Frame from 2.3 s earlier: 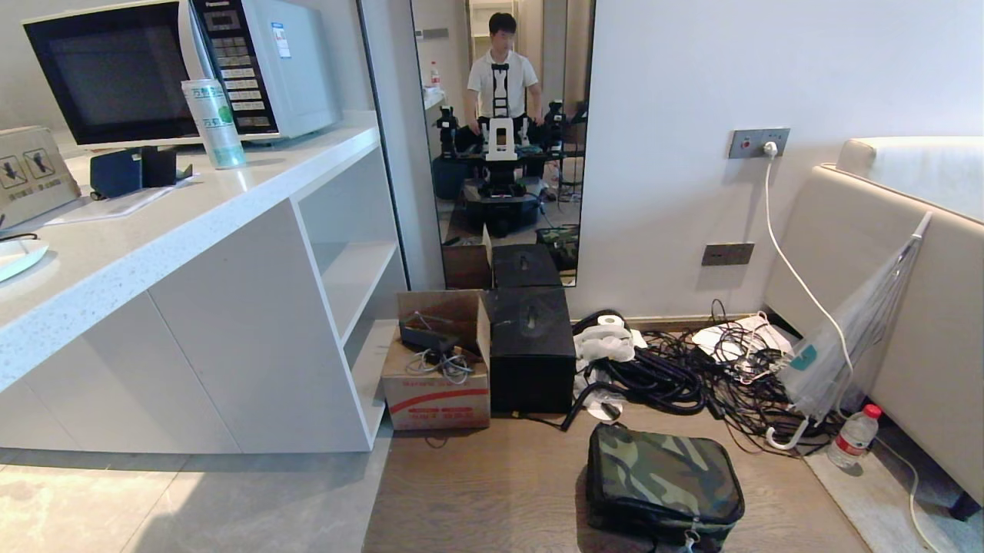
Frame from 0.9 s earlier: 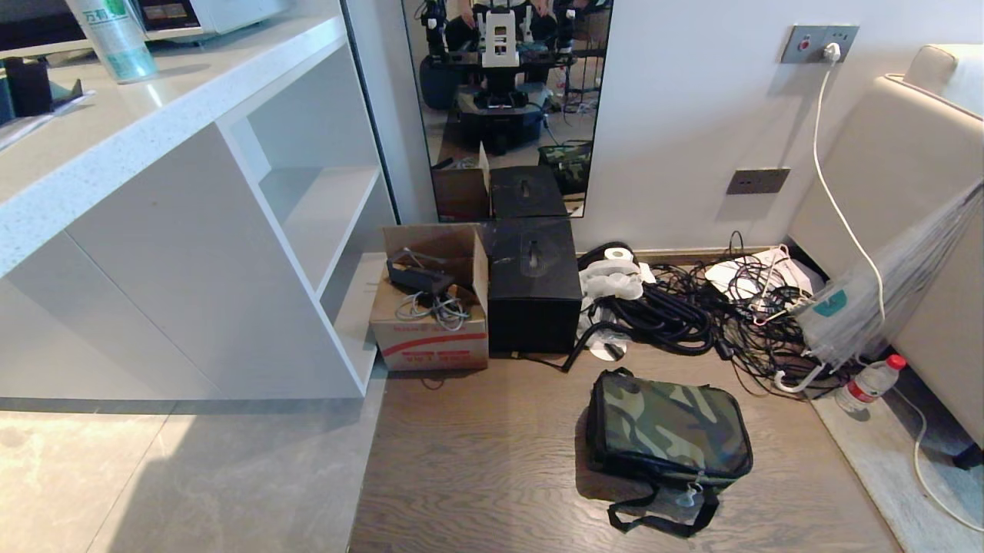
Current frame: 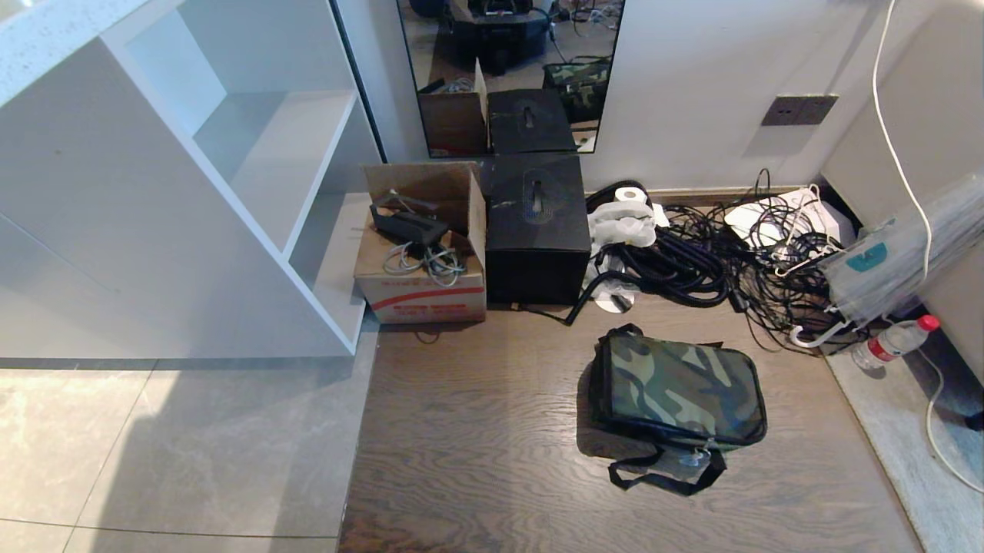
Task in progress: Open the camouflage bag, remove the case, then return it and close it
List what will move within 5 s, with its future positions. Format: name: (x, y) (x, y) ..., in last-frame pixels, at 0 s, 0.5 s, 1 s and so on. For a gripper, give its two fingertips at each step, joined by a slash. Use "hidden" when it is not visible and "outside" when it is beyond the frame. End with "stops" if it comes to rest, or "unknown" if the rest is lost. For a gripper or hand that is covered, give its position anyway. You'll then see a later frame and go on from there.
camouflage bag: (676, 402) (683, 380) (692, 360) (703, 341) (715, 323) (720, 316) (720, 316) (720, 316) (720, 316) (720, 316) (709, 312)
robot's right gripper: outside outside outside outside outside outside outside (945, 319)/(946, 320) (874, 297)/(876, 298) (884, 318)/(885, 319) (818, 311)/(819, 312)

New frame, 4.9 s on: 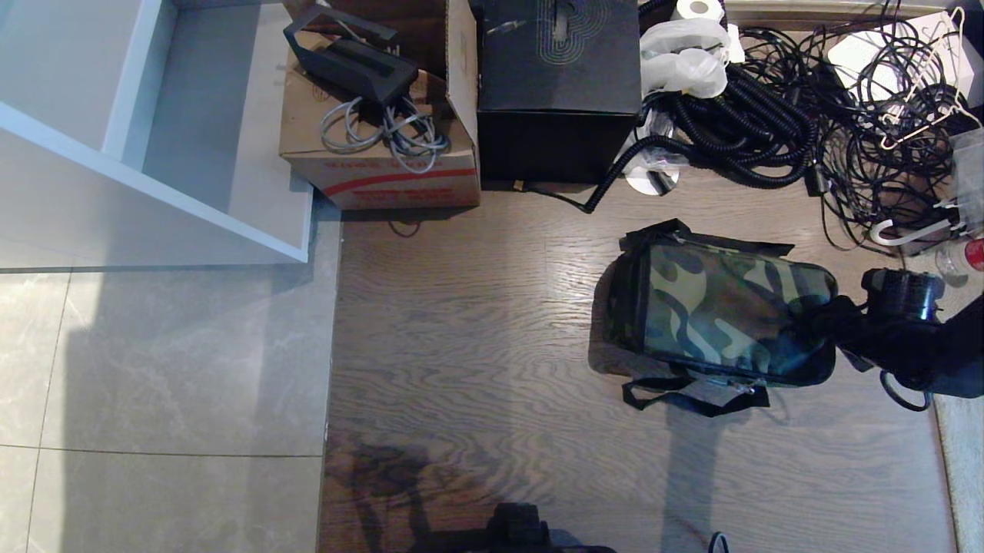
camouflage bag: (720, 316) (679, 301) (604, 294) (584, 293) stops
robot's right gripper: (837, 312)/(838, 313) (767, 300)/(767, 301) (697, 298)/(698, 299) (707, 299)/(708, 300) (687, 335)/(688, 336) (608, 368)/(609, 369) (576, 360)/(605, 368) (557, 340)/(596, 356) (569, 346)/(593, 355) (587, 357)/(589, 358) (610, 370)/(611, 370)

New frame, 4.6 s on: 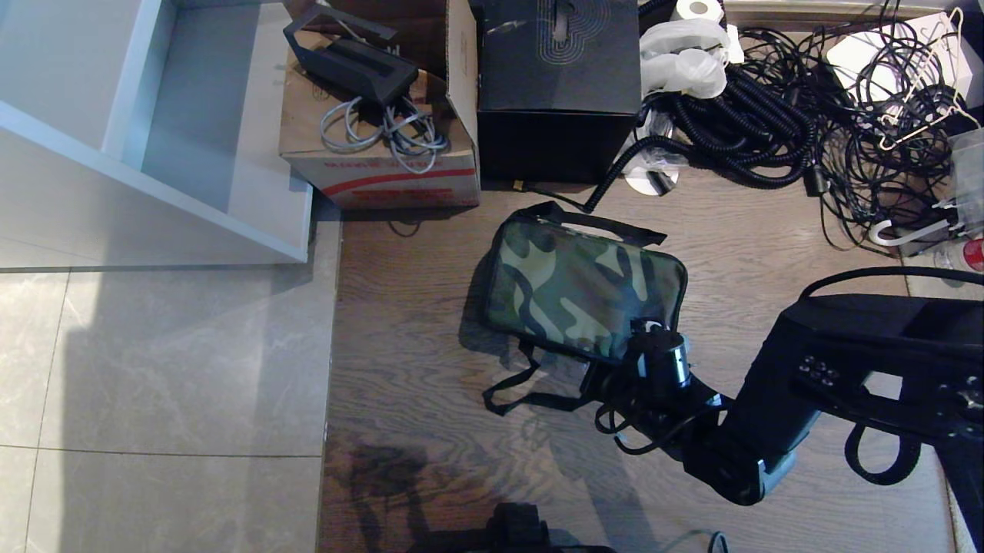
camouflage bag: (584, 293) (584, 293) (595, 303) (607, 313) (609, 312) (597, 312) stops
robot's right gripper: (592, 360)/(593, 361) (612, 371)/(613, 371) (653, 376)/(654, 377) (710, 379)/(712, 379) (711, 362)/(712, 362) (645, 377)/(646, 378) (626, 370)/(627, 371) (659, 392)/(660, 393) (680, 372)/(684, 373) (656, 380)/(696, 390) (652, 394)/(703, 393)

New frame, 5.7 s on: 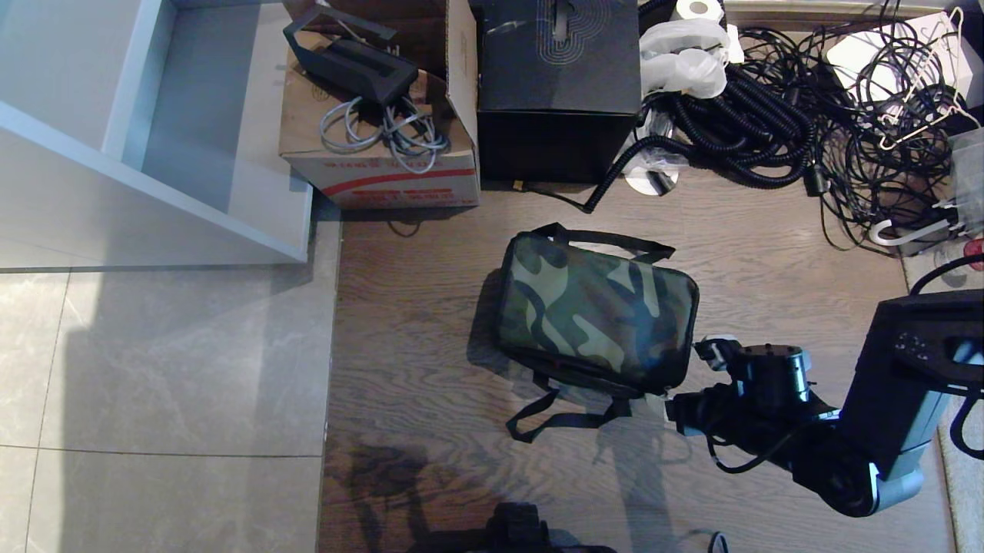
robot's right gripper: (649, 390)/(703, 383) (646, 396)/(701, 389) (648, 402)/(702, 393) (648, 404)/(701, 393) (649, 388)/(690, 382) (673, 387)/(674, 387) (675, 377)/(677, 376) (696, 375)/(698, 375) (704, 351)/(706, 350) (705, 331)/(706, 331) (681, 345)/(683, 345)

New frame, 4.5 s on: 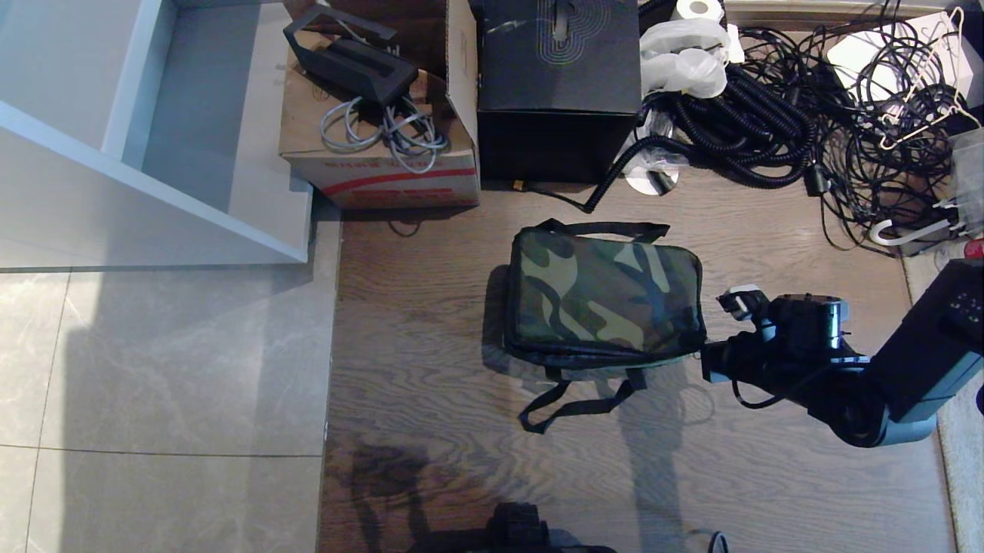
camouflage bag: (604, 301) (593, 301) (573, 301) (582, 301) (586, 296) (579, 296) stops
robot's right gripper: (705, 331)/(706, 331) (678, 346)/(679, 346) (642, 358)/(644, 358) (670, 358)/(672, 358) (683, 334)/(686, 334) (671, 357)/(706, 349) (679, 366)/(723, 350) (664, 361)/(706, 331) (651, 368)/(686, 331) (647, 345)/(677, 315) (661, 332)/(666, 327)

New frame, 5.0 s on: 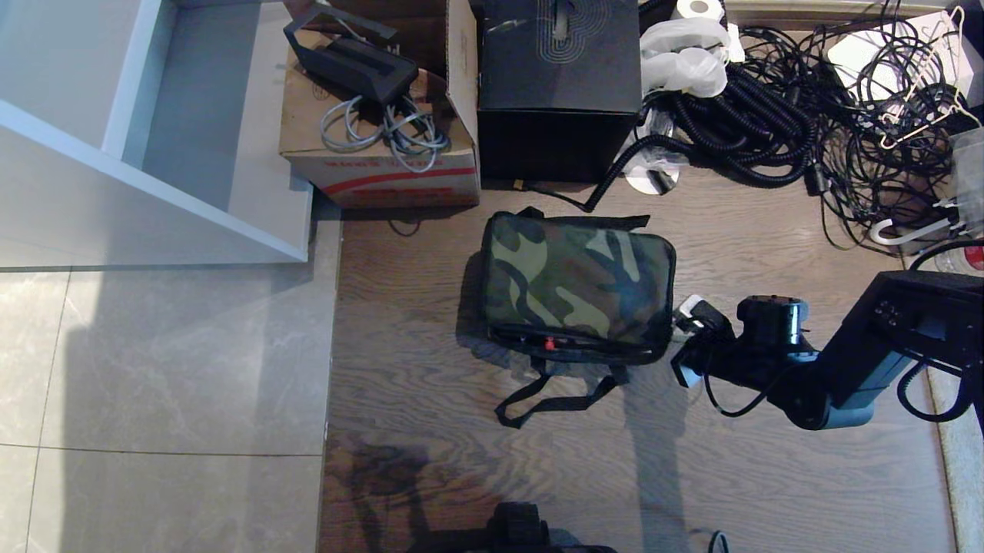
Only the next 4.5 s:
robot's right gripper: (661, 332)/(666, 327) (676, 345)/(677, 343) (678, 363)/(679, 361) (694, 320)/(696, 320) (713, 287)/(715, 287) (703, 272)/(705, 272) (699, 241)/(701, 241) (695, 217)/(697, 217) (686, 202)/(688, 202) (679, 199)/(703, 199)

